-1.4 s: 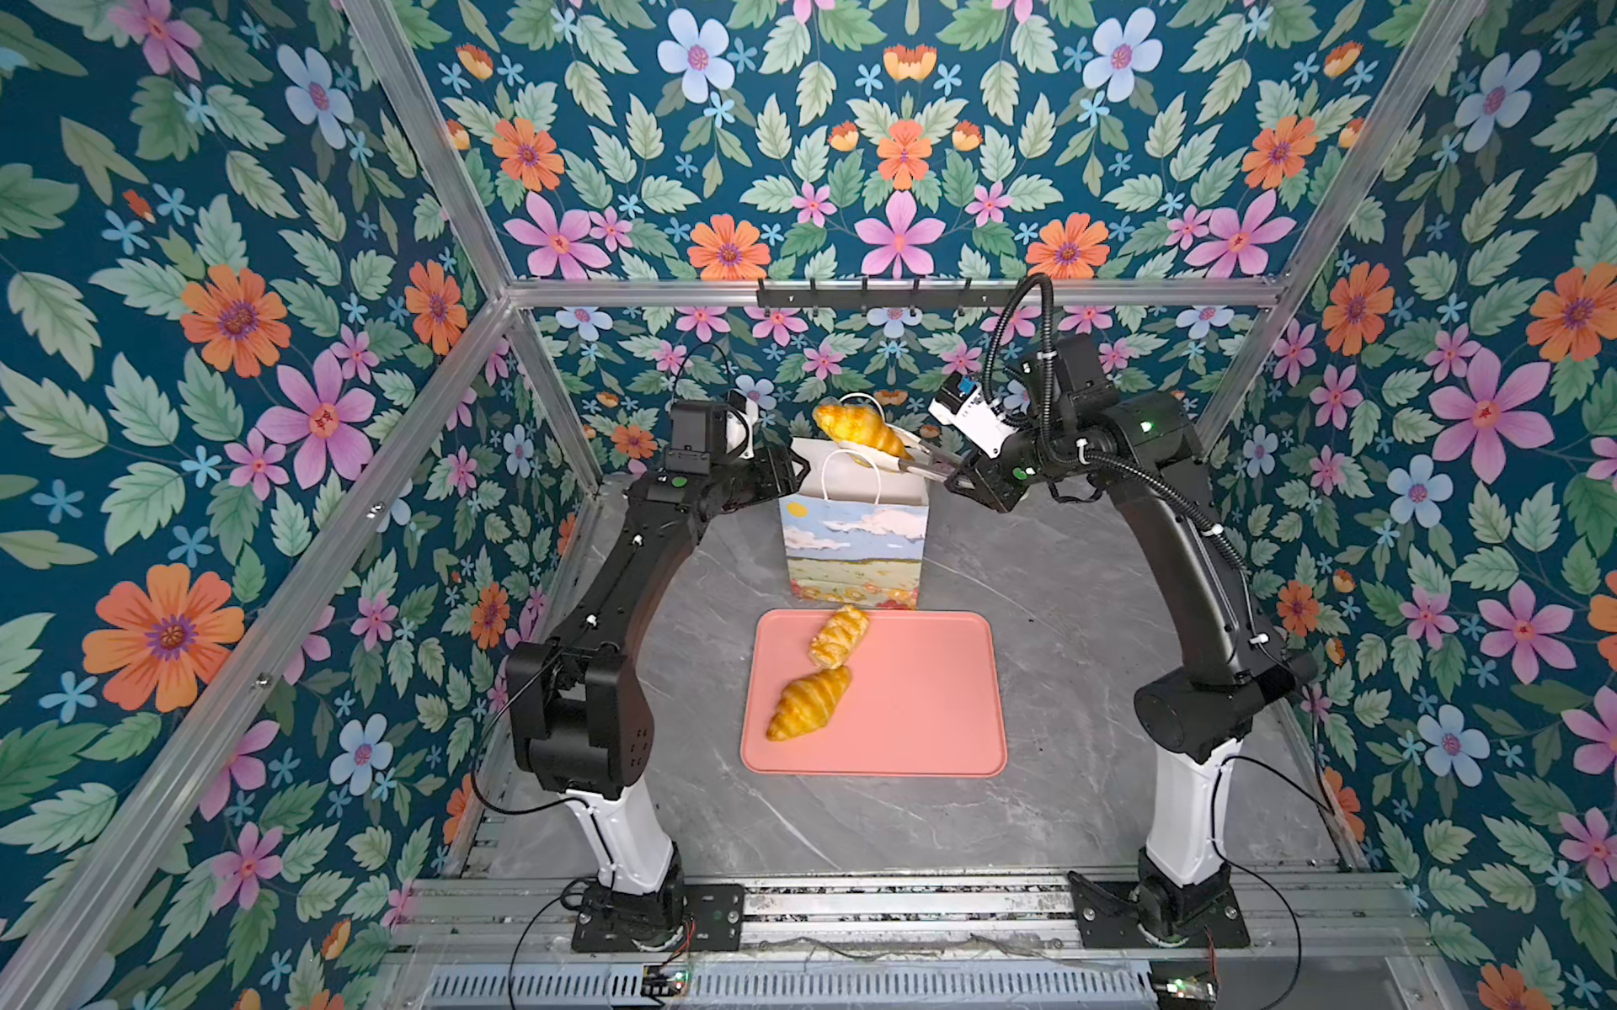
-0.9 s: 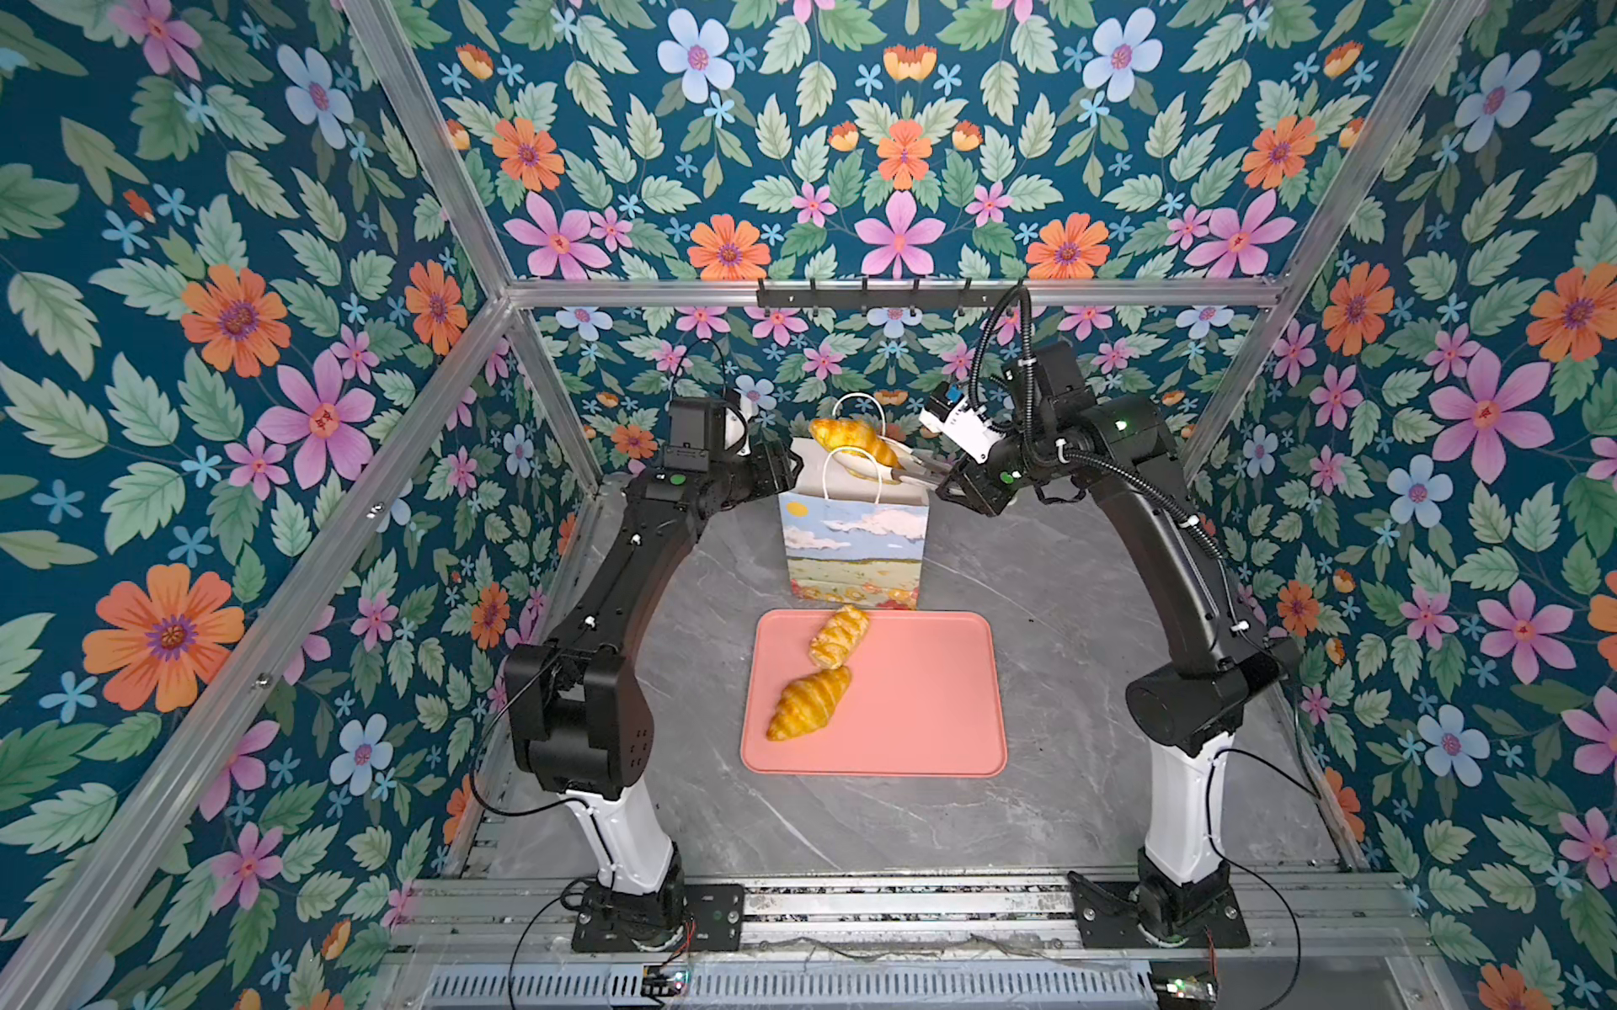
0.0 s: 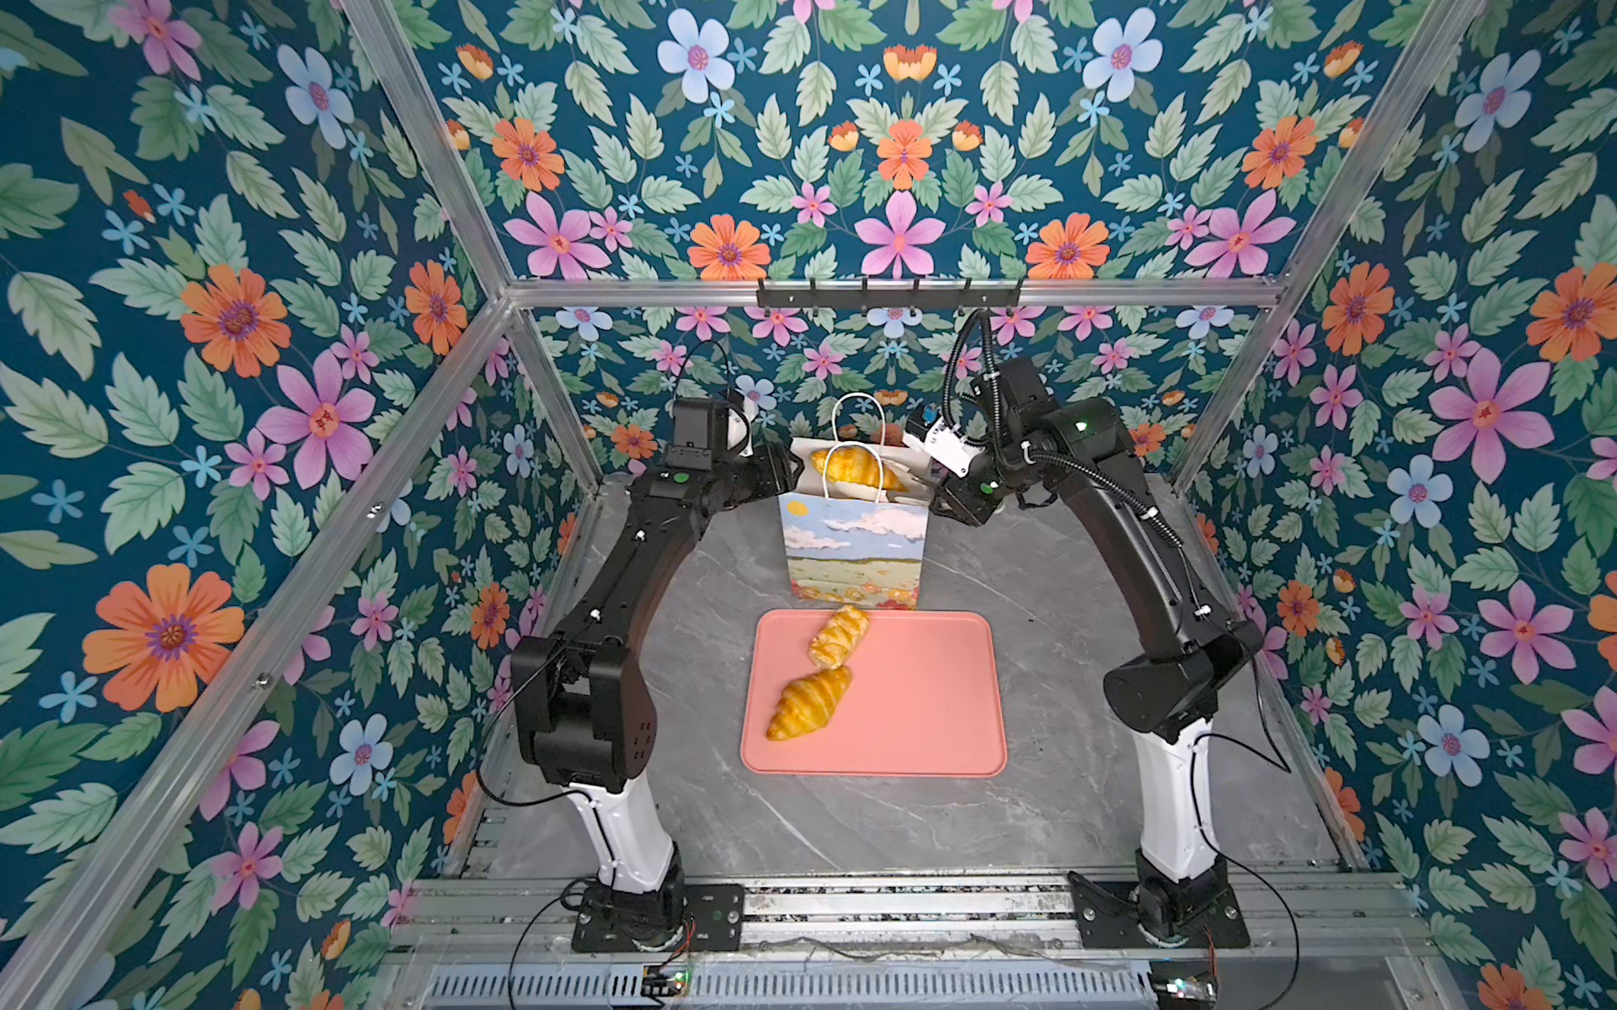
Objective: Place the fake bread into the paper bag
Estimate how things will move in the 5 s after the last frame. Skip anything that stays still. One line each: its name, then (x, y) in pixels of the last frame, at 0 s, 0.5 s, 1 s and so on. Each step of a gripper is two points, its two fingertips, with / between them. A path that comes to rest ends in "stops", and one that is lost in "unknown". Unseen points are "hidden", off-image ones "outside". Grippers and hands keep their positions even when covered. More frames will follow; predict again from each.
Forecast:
metal tongs with white tips: (910, 487) (925, 476) (941, 464) (975, 484) (990, 539) (953, 611) (909, 658) (880, 680) (868, 683) stops
left gripper: (801, 460)/(803, 470) (802, 462)/(804, 472) (803, 464)/(806, 474) (810, 472)/(812, 481) (818, 479)/(821, 488) (814, 472)/(818, 487) (780, 486)/(786, 501) (743, 511)/(751, 523) stops
right gripper: (930, 505)/(947, 482) (946, 498)/(964, 474) (961, 490)/(981, 465) (999, 513)/(1021, 489) (1018, 570)/(1040, 547) (979, 635)/(999, 613) (938, 672)/(951, 650) (912, 686)/(919, 664) (899, 683)/(902, 661) (890, 682)/(890, 659) (886, 683)/(885, 660)

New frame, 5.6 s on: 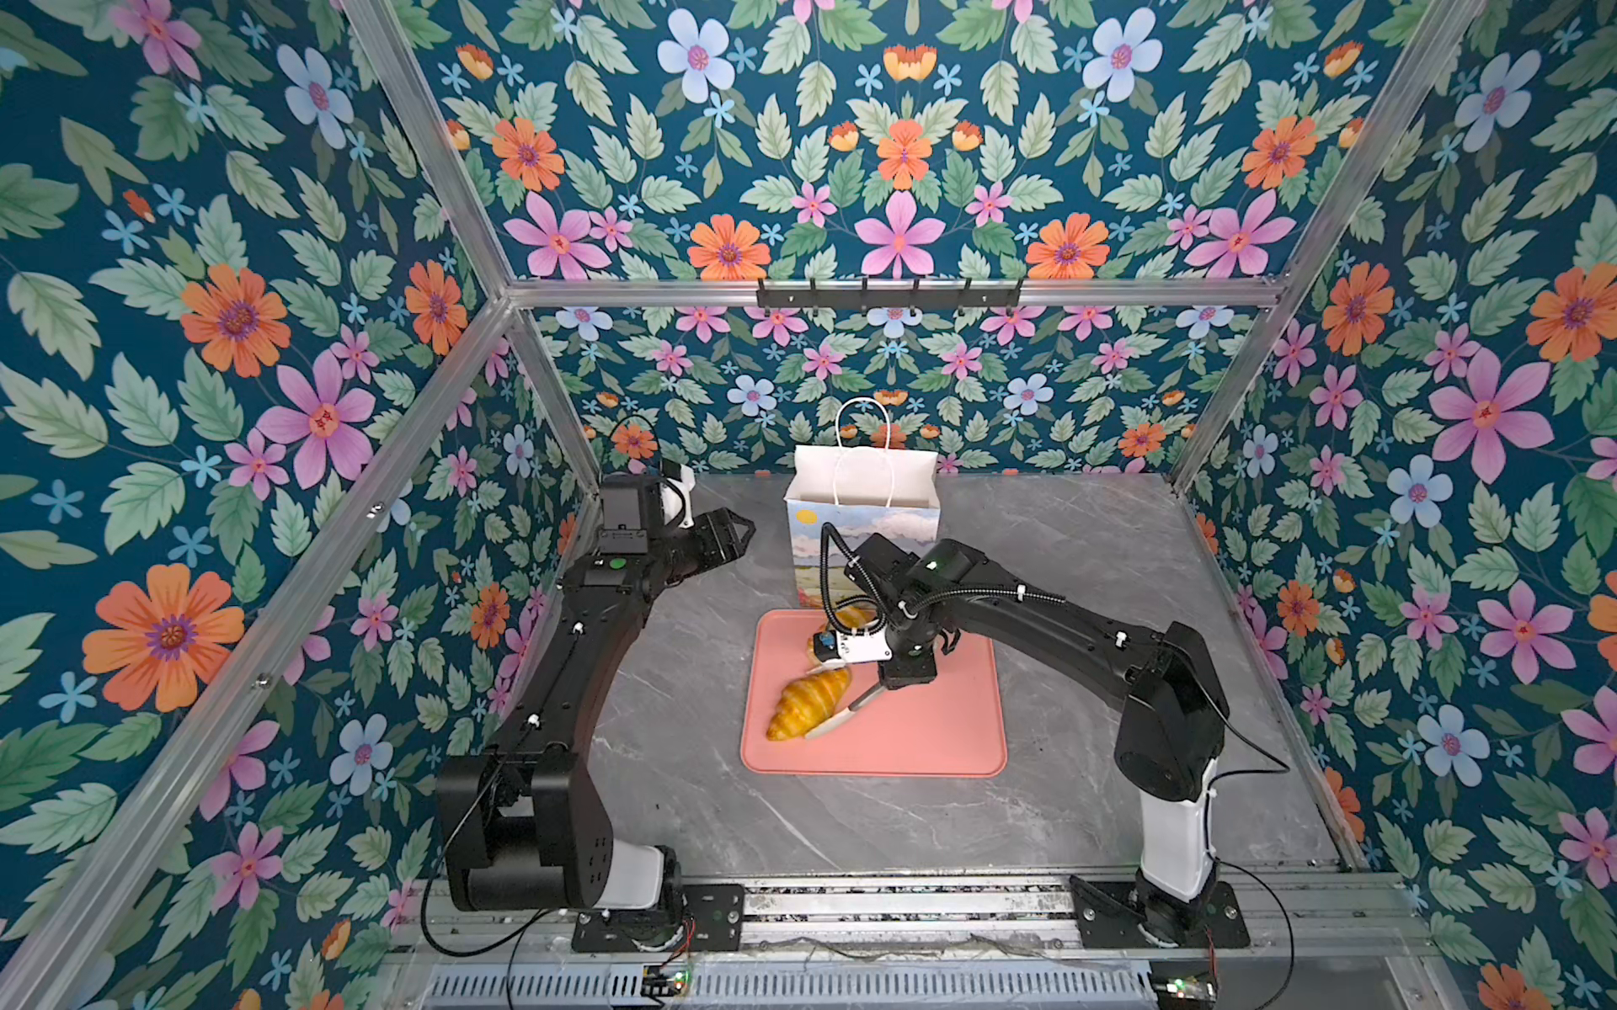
golden croissant: (808, 702) (806, 698) (803, 691) (824, 693) (868, 693) (930, 664) (984, 574) (993, 494) (961, 460) (926, 435) (891, 435)
metal tongs with white tips: (857, 684) (858, 682) (864, 677) (895, 687) (941, 698) (995, 682) (1040, 603) (1045, 524) (1018, 492) (989, 467) (959, 465)
left gripper: (748, 518)/(755, 530) (745, 515)/(753, 528) (745, 511)/(753, 524) (747, 502)/(755, 514) (750, 495)/(758, 508) (754, 492)/(761, 504) (756, 488)/(764, 501) (761, 481)/(768, 494) (768, 470)/(777, 486) (779, 458)/(789, 476) (793, 449)/(803, 469)
right gripper: (882, 684)/(879, 662) (884, 682)/(883, 663) (892, 679)/(894, 662) (925, 694)/(929, 675) (970, 709)/(976, 689) (1020, 696)/(1029, 677) (1059, 620)/(1072, 603) (1061, 543)/(1076, 524) (1037, 511)/(1052, 492) (1009, 488)/(1024, 468) (979, 487)/(995, 467)

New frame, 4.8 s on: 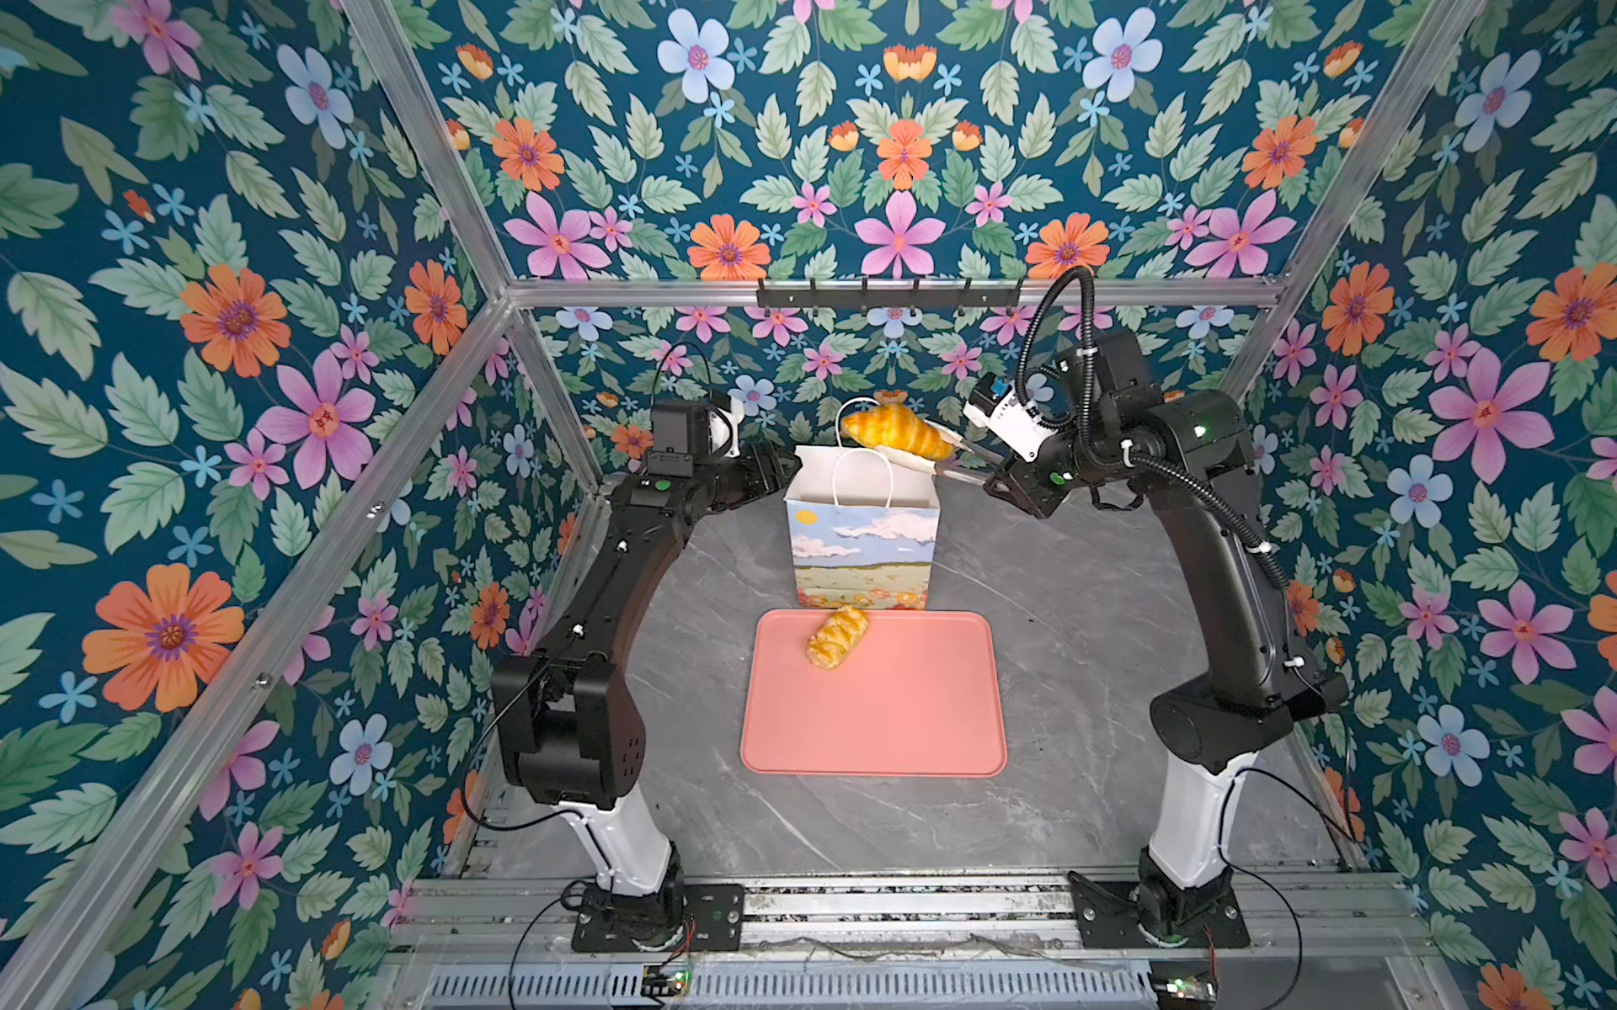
golden croissant: (897, 432) (879, 442) (866, 459) (862, 471) (863, 479) hidden hidden hidden hidden hidden hidden
metal tongs with white tips: (965, 462) (947, 470) (931, 482) (922, 492) (920, 499) (920, 498) (925, 486) (951, 488) (987, 514) (956, 597) (894, 651)
left gripper: (791, 449)/(801, 470) (798, 447)/(806, 467) (809, 457)/(813, 467) (811, 460)/(814, 467) (811, 460)/(814, 467) (811, 460)/(814, 467) (811, 460)/(814, 468) (803, 460)/(808, 476) (787, 462)/(797, 489) (774, 484)/(784, 510) (771, 495)/(781, 518)
right gripper: (985, 485)/(1001, 465) (965, 492)/(983, 472) (951, 503)/(968, 483) (944, 512)/(960, 492) (944, 520)/(959, 499) (944, 520)/(961, 497) (947, 510)/(968, 485) (974, 515)/(998, 491) (1011, 545)/(1041, 522) (982, 629)/(1008, 607) (910, 679)/(932, 659)

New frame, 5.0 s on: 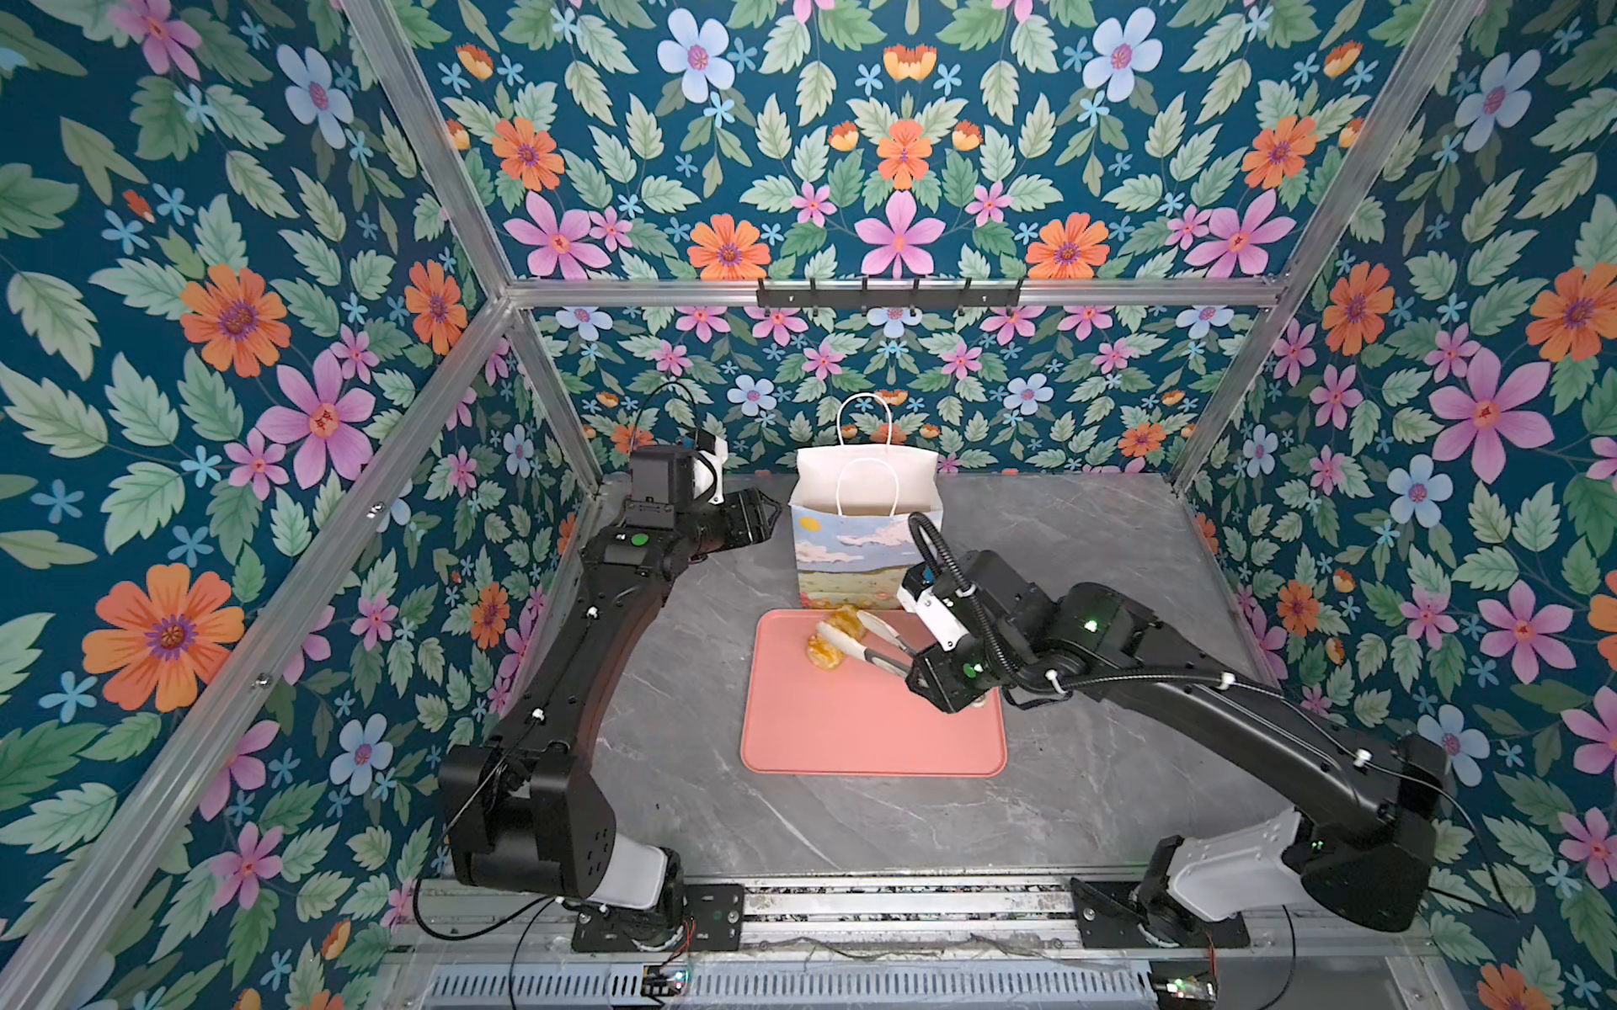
small striped bread roll: (836, 636) (836, 636) (837, 636) (840, 634) (847, 636) (863, 638) (872, 632) (869, 626) (867, 626) (890, 659) (976, 616)
metal tongs with white tips: (894, 651) (877, 659) (866, 659) (864, 659) (870, 661) (889, 664) (898, 660) (891, 654) (887, 654) (920, 682) (1014, 647)
right gripper: (910, 679)/(932, 659) (880, 679)/(905, 661) (861, 676)/(886, 659) (859, 673)/(881, 659) (865, 675)/(885, 663) (885, 679)/(905, 665) (895, 674)/(915, 659) (886, 667)/(906, 652) (882, 669)/(902, 654) (915, 692)/(935, 677) (1012, 660)/(1033, 645)

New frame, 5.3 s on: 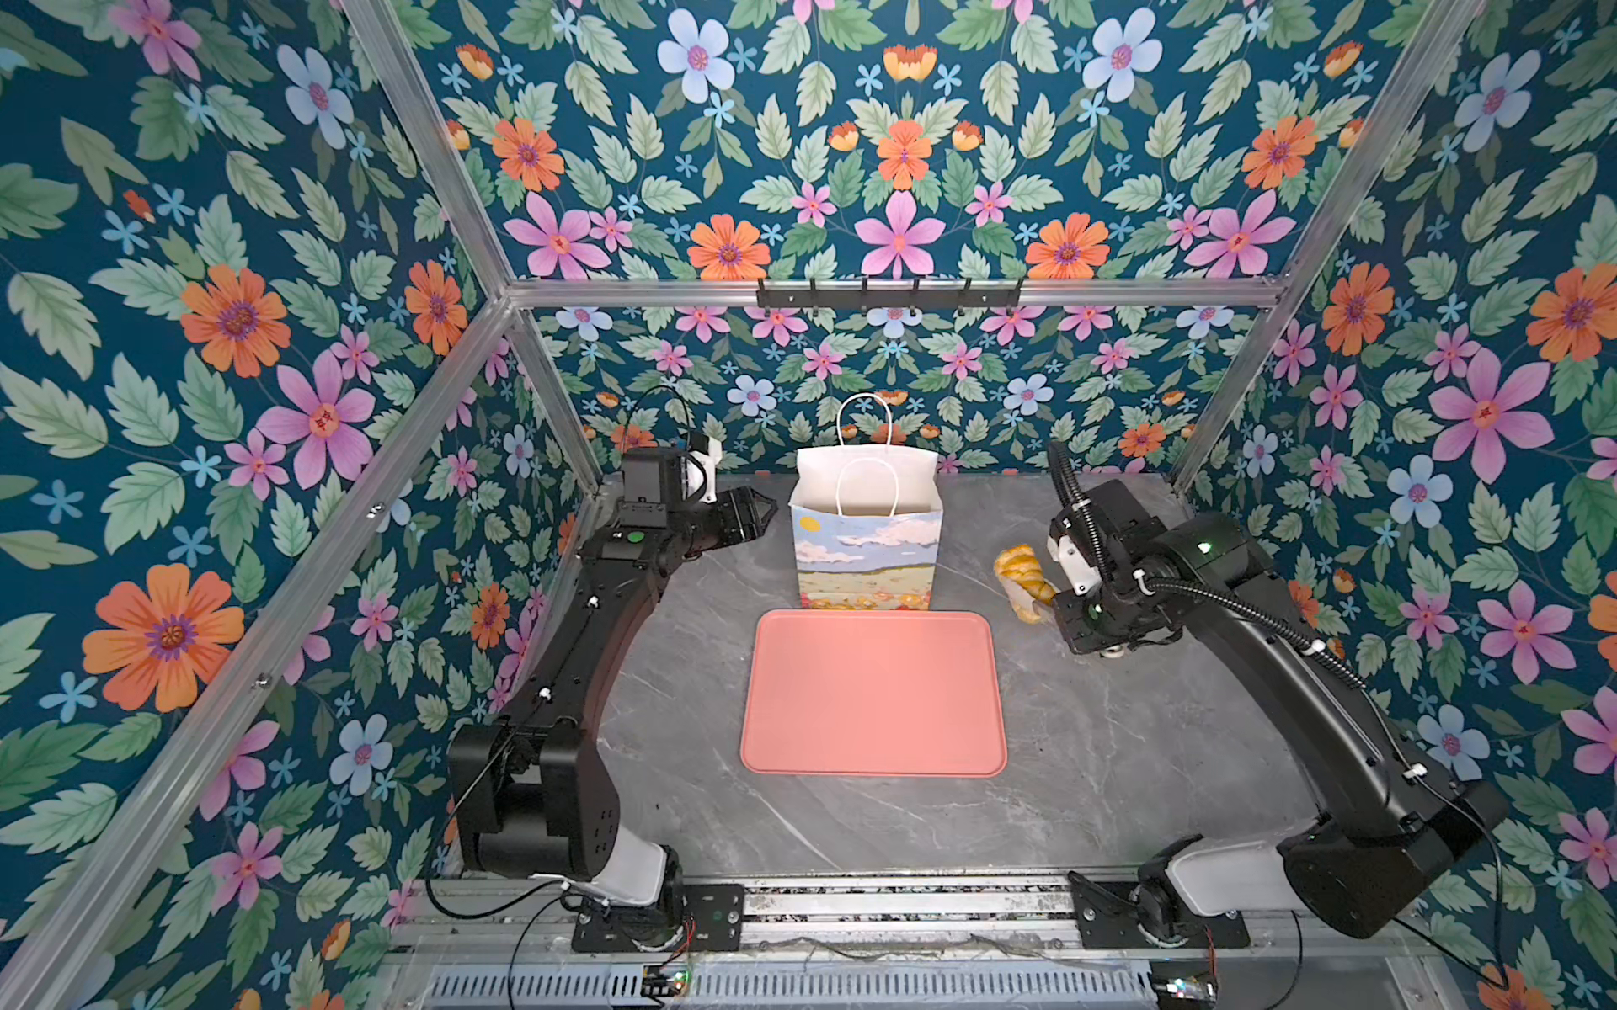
small striped bread roll: (1023, 571) (1036, 485) (978, 423) (925, 404) (894, 437) (872, 452) (874, 459) (870, 471) (866, 479) hidden hidden
metal tongs with white tips: (1064, 606) (1084, 533) (1035, 475) (990, 452) (965, 472) (942, 480) (938, 484) (930, 490) (924, 496) (925, 487) (944, 471)
right gripper: (1064, 621)/(1084, 606) (1089, 555)/(1109, 538) (1046, 500)/(1066, 482) (1006, 477)/(1026, 457) (988, 495)/(1006, 475) (965, 502)/(983, 482) (964, 503)/(979, 483) (955, 508)/(972, 488) (948, 513)/(965, 493) (950, 508)/(969, 484) (971, 496)/(992, 471)

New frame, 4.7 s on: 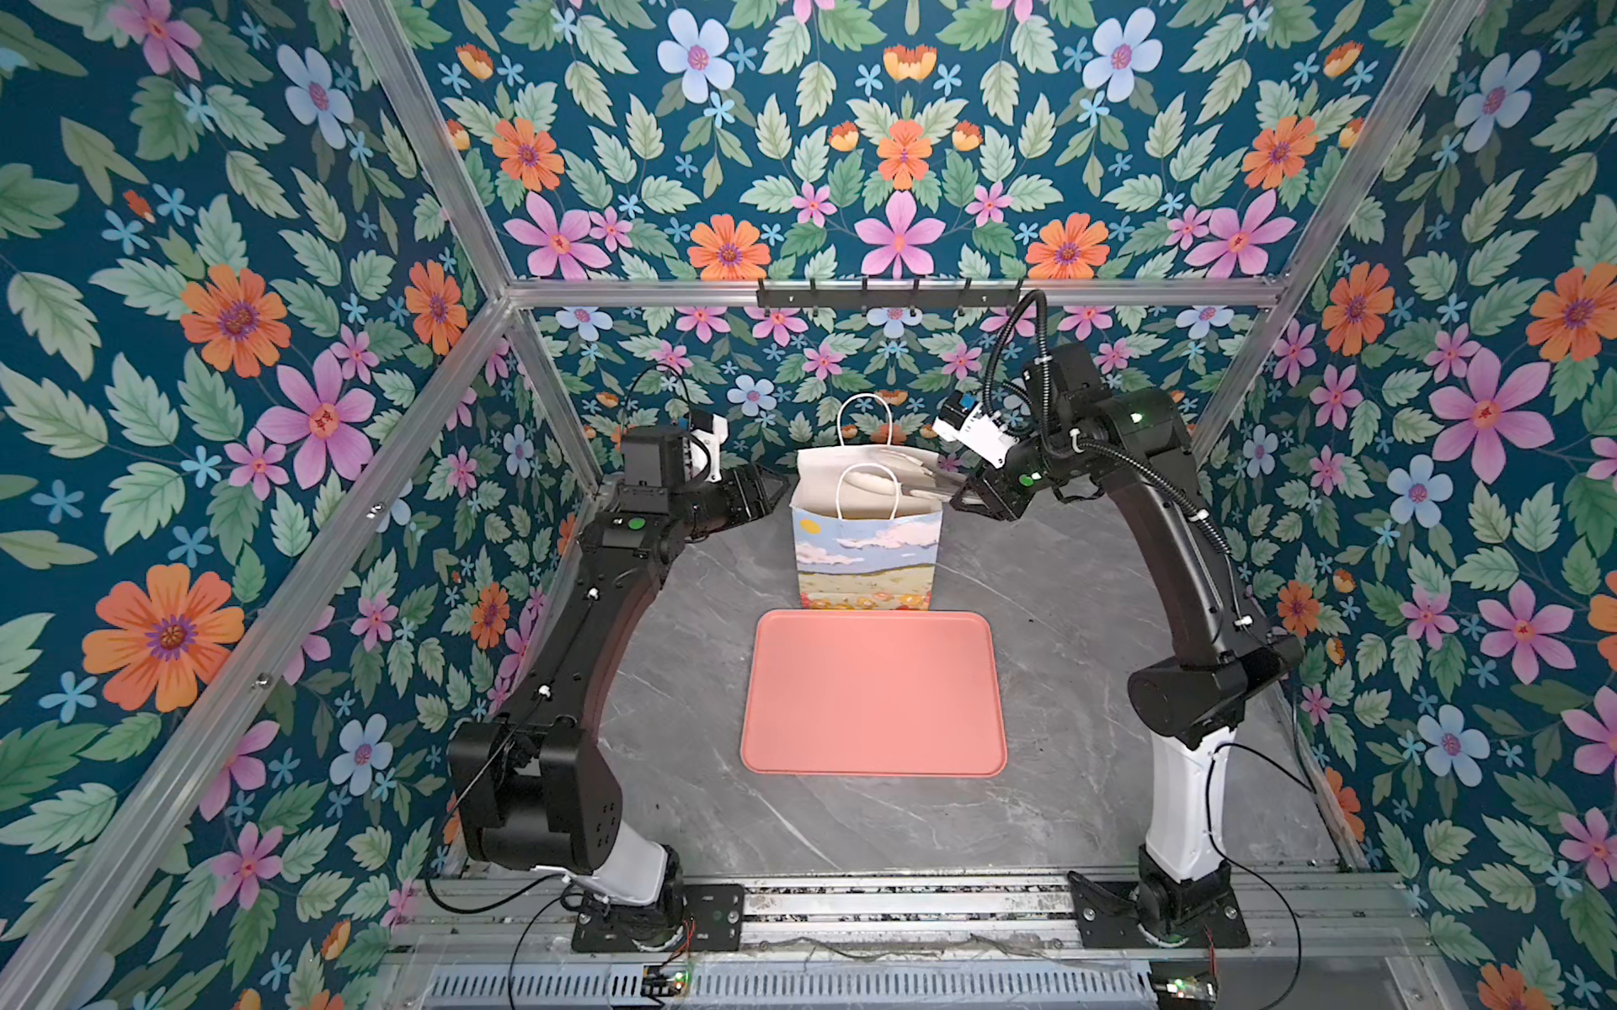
metal tongs with white tips: (927, 480) (955, 465) (1022, 512) (1071, 565) (1058, 607) (1052, 624) (1045, 634) (1041, 639) stops
right gripper: (953, 502)/(973, 477) (983, 492)/(1006, 467) (1037, 536)/(1061, 519) (1074, 586)/(1100, 577) (1054, 622)/(1080, 617) (1045, 636)/(1073, 631) (1037, 649)/(1065, 644) (1033, 651)/(1067, 646) (1031, 648)/(1072, 643) (1033, 632)/(1076, 627) (1037, 618)/(1080, 614)

